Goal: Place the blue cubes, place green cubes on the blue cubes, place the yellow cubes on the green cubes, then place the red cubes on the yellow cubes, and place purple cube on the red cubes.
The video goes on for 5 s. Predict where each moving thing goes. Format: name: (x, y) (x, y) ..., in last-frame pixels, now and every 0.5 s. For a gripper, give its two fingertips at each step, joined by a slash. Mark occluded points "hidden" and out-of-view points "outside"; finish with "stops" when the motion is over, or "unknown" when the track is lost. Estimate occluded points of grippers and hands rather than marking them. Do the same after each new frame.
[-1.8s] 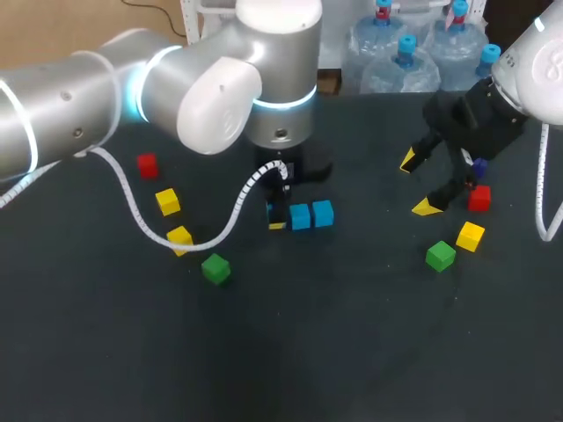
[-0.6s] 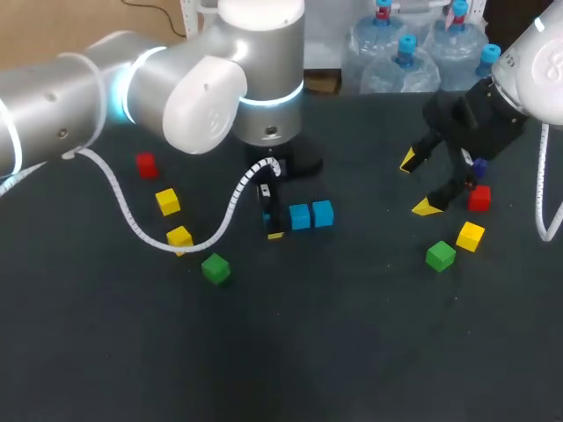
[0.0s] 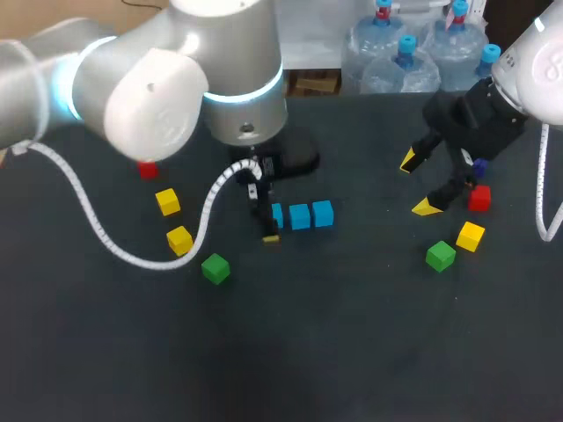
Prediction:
green cube: (441, 256) (441, 256) (441, 256) (441, 256) (441, 256) (441, 256) (441, 256) (442, 257) (434, 257) (433, 251) (394, 226)
robot's left gripper: (266, 191)/(270, 235) (261, 204)/(266, 253) (261, 204)/(266, 253) (261, 204)/(266, 253) (261, 204)/(266, 253) (261, 204)/(266, 253) (261, 204)/(266, 253) (261, 204)/(266, 253) (261, 204)/(266, 253) (242, 182)/(247, 230) (226, 172)/(229, 217)
robot's right gripper: (417, 211)/(406, 171) (430, 228)/(411, 190) (479, 259)/(444, 223) (471, 265)/(437, 228) (466, 267)/(436, 232) (463, 273)/(434, 235) (455, 279)/(431, 243) (457, 275)/(436, 244) (440, 264)/(433, 251) (441, 262)/(434, 248) (405, 234)/(397, 220)

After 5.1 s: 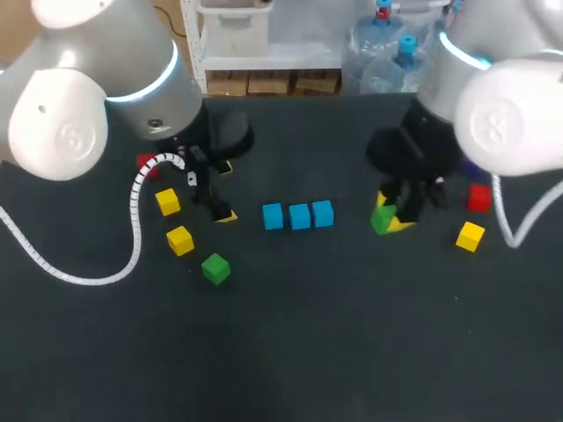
green cube: (384, 220) (365, 214) (354, 210) (345, 208) (324, 204) (322, 199) (318, 209) (316, 203) stops
robot's left gripper: (226, 172)/(230, 216) (226, 171)/(230, 216) (215, 159)/(218, 199) (211, 161)/(214, 198) stops
robot's right gripper: (391, 227)/(383, 213) (362, 218)/(352, 205) (361, 218)/(352, 205) (361, 218)/(352, 205) (331, 213)/(323, 201) (327, 207)/(322, 195) (322, 217)/(319, 204) (321, 209)/(317, 197) stops

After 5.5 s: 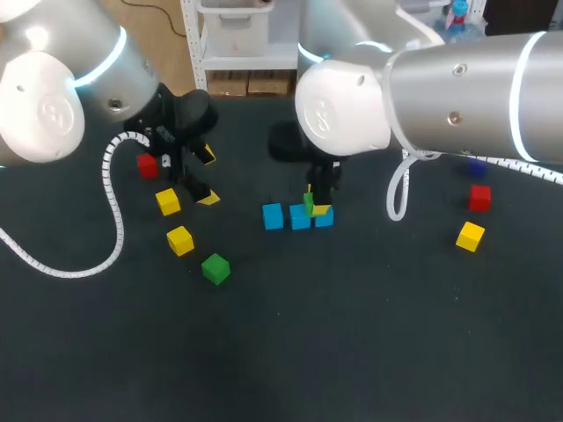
robot's right gripper: (319, 212)/(316, 200) (319, 209)/(315, 197) (318, 210)/(314, 198) (318, 211)/(314, 199) (318, 211)/(314, 199) (318, 210)/(315, 198) (319, 210)/(316, 199) (320, 215)/(315, 196) (333, 201)/(322, 166) (386, 198)/(367, 159) (391, 211)/(378, 163)

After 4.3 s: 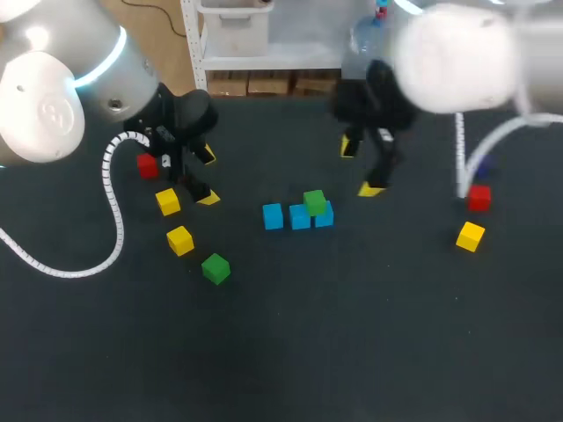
robot's left gripper: (210, 161)/(213, 199) (210, 161)/(213, 199) (210, 161)/(213, 199) (210, 161)/(213, 199) (210, 163)/(212, 201) (206, 202)/(208, 236) (207, 210)/(211, 242) (208, 210)/(227, 240) (201, 243)/(231, 273) (199, 260)/(233, 290) (199, 255)/(233, 287)
robot's right gripper: (364, 194)/(348, 157) (391, 210)/(373, 164) (389, 208)/(377, 160) (404, 186)/(390, 141) (401, 183)/(383, 139) stops

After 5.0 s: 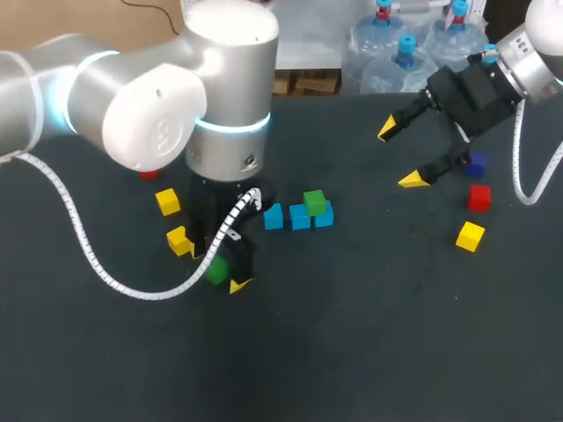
green cube: (216, 268) (216, 268) (216, 268) (216, 268) (216, 268) (217, 257) (218, 239) (228, 221) (262, 198) (271, 194) (276, 195)
robot's left gripper: (198, 255)/(232, 287) (200, 251)/(233, 284) (202, 252)/(236, 286) (201, 255)/(237, 288) (199, 257)/(233, 289) (207, 265)/(224, 282) (216, 262)/(226, 274) (224, 201)/(228, 214) (259, 184)/(262, 198) (267, 187)/(271, 200) (272, 187)/(276, 200)

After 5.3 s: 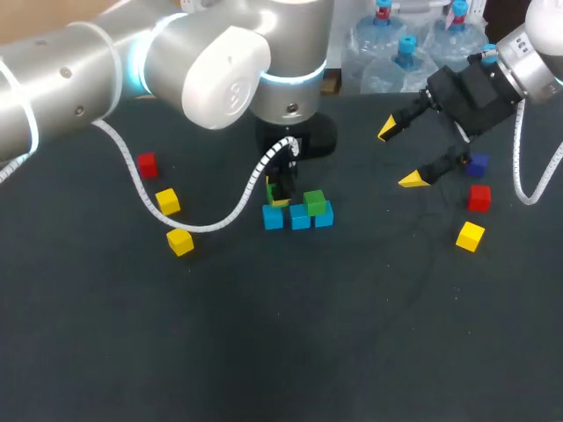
robot's left gripper: (274, 188)/(278, 201) (274, 187)/(278, 200) (277, 188)/(280, 201) (278, 192)/(281, 205) (281, 192)/(285, 205) (281, 195)/(284, 209) (282, 194)/(286, 207) (281, 195)/(285, 209) (281, 195)/(285, 209) (282, 193)/(286, 212) (278, 179)/(286, 218)

